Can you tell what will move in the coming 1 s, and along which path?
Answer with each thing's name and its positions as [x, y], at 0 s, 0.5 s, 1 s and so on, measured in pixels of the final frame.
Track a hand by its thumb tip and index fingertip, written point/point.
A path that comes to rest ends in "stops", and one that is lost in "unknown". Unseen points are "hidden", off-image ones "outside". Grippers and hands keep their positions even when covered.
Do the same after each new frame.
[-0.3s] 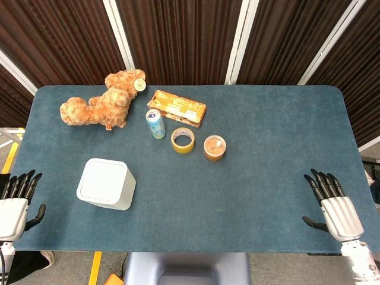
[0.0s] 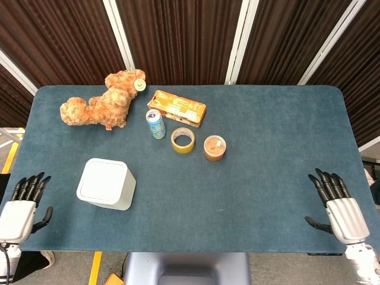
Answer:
left robot hand: [51, 208]/[50, 177] [82, 216]/[88, 186] [96, 220]/[103, 190]
right robot hand: [306, 218]/[309, 175] [311, 224]/[315, 180] [309, 226]/[312, 181]

